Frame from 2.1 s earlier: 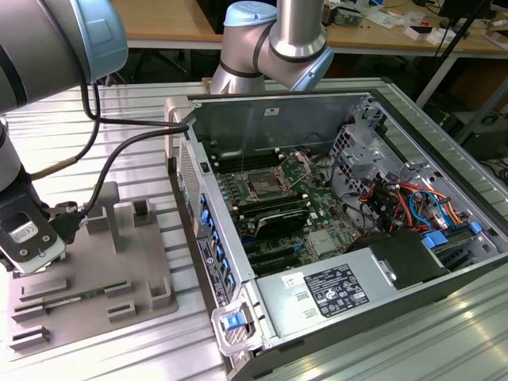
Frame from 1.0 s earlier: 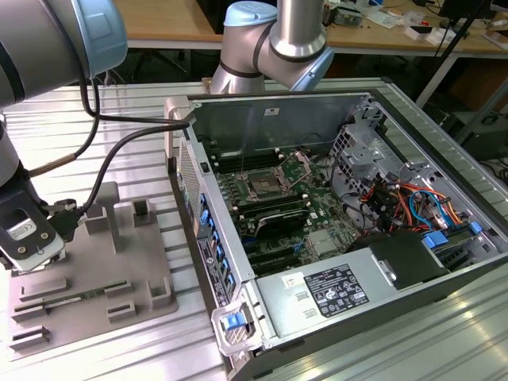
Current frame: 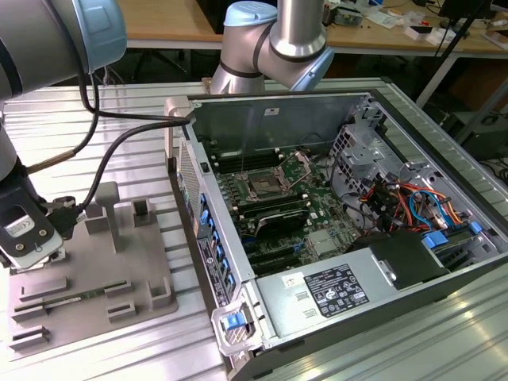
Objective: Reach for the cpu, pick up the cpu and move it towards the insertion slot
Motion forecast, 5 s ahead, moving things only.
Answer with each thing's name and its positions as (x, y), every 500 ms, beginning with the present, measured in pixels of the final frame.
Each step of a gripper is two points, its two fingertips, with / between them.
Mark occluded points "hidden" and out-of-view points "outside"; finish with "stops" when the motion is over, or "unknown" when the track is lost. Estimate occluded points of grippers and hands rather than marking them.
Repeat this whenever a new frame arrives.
silver square CPU: (31, 258) (29, 256) (28, 254) (26, 252) (24, 249) (21, 246) (19, 242) (17, 238) (15, 236) (14, 234) (13, 232)
gripper: (54, 253)/(15, 262) (53, 252)/(14, 260) (52, 250)/(12, 258) (51, 248)/(10, 256) (49, 245)/(8, 253) (47, 242)/(6, 251) (46, 240)/(3, 248) (44, 236)/(1, 244) (42, 234)/outside stops

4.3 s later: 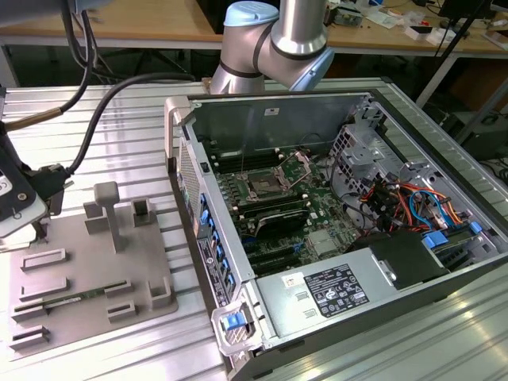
silver square CPU: (14, 235) (13, 233) (12, 231) (11, 229) (10, 228) (9, 227) (9, 227) stops
gripper: (42, 234)/outside (42, 233)/outside (40, 231)/outside (39, 228)/outside (38, 228)/outside (38, 227)/outside stops

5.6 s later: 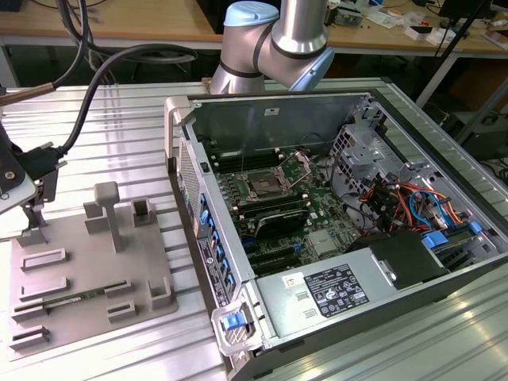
silver square CPU: (6, 222) (5, 220) (4, 219) (3, 217) (1, 214) (0, 212) (0, 210) (0, 208) stops
gripper: (35, 223)/outside (35, 222)/outside (34, 219)/outside (33, 218)/outside (31, 216)/outside (30, 214)/outside (29, 213)/outside (29, 211)/outside (28, 210)/outside stops

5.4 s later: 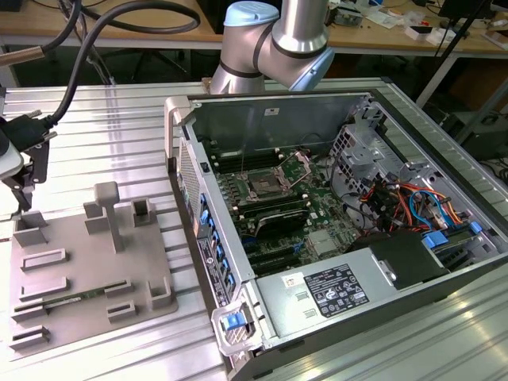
silver square CPU: (0, 203) (0, 201) (0, 199) (0, 196) (0, 194) (0, 188) (0, 186) stops
gripper: (26, 207)/outside (26, 207)/outside (25, 206)/outside (24, 203)/outside (21, 199)/outside (18, 193)/outside (16, 190)/outside (16, 190)/outside (15, 189)/outside (18, 189)/outside (21, 188)/outside

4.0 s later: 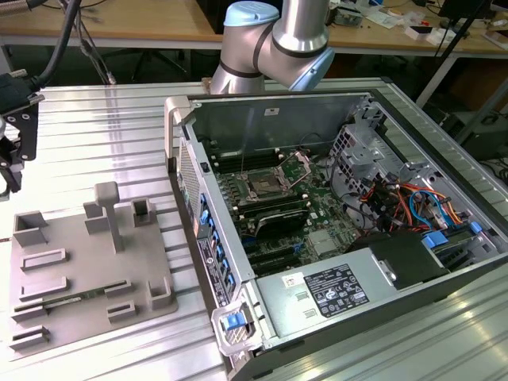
silver square CPU: (0, 184) (0, 184) (0, 184) (0, 184) (1, 183) (4, 182) (10, 181) (19, 181) (26, 180) (35, 180) (42, 179)
gripper: (15, 189)/outside (18, 189)/outside (21, 188)/outside (23, 188)/outside (25, 188)/outside (32, 188)/outside (45, 186)/outside (52, 186)/(2, 193) (58, 185)/(8, 192) (65, 185)/(15, 191) (73, 184)/(24, 191)

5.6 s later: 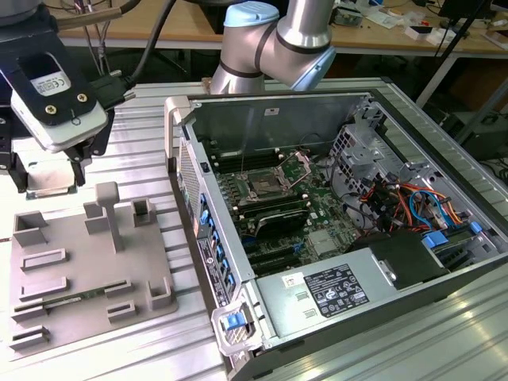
silver square CPU: (50, 178) (57, 178) (61, 177) (65, 177) (69, 176) (73, 176) (76, 176) (79, 175) (82, 175) (85, 174) (87, 174)
gripper: (79, 183)/(32, 190) (85, 182)/(38, 189) (89, 182)/(42, 189) (92, 182)/(46, 188) (95, 181)/(49, 187) (101, 180)/(55, 187) (103, 180)/(58, 186) (105, 180)/(60, 186) (107, 180)/(62, 186) (109, 179)/(64, 185) (113, 179)/(68, 185)

